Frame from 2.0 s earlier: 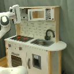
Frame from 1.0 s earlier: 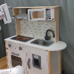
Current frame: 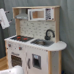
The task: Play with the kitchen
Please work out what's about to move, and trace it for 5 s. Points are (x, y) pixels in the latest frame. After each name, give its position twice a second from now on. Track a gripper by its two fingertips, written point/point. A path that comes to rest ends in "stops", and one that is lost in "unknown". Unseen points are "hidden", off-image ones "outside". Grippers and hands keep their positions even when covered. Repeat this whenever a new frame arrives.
gripper: (9, 12)/(12, 19) (7, 17)/(10, 24) (5, 21)/(8, 28) (4, 25)/(7, 31) (4, 29)/(7, 33) (5, 31)/(9, 35) (5, 33)/(10, 37) (5, 35)/(10, 38) (6, 37)/(11, 39) (6, 39)/(11, 41) (6, 42)/(11, 44)

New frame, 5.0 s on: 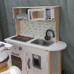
gripper: (6, 42)/(11, 44) (6, 44)/(11, 45) (4, 46)/(10, 47) (4, 46)/(10, 47) (5, 45)/(10, 46) (5, 44)/(11, 45) (7, 44)/(12, 45) (8, 45)/(11, 45) (10, 45)/(10, 45) stops

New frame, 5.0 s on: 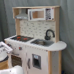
gripper: (10, 45)/(10, 45) (10, 45)/(10, 45) (10, 45)/(10, 45) (10, 45)/(10, 45) (10, 45)/(10, 45) (9, 44)/(10, 47) (7, 41)/(10, 47) (8, 42)/(11, 47) (8, 43)/(12, 47) (8, 42)/(12, 46) (8, 42)/(13, 45)

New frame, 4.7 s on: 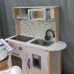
gripper: (8, 41)/(12, 45) (9, 42)/(14, 46) (11, 44)/(16, 47) (13, 46)/(18, 48) (14, 47)/(19, 49) (17, 48)/(22, 49) (17, 47)/(22, 48) (20, 48)/(20, 48) stops

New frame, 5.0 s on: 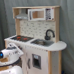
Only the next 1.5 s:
gripper: (20, 48)/(20, 48) (20, 48)/(20, 48) (20, 48)/(20, 48) (19, 47)/(21, 50)

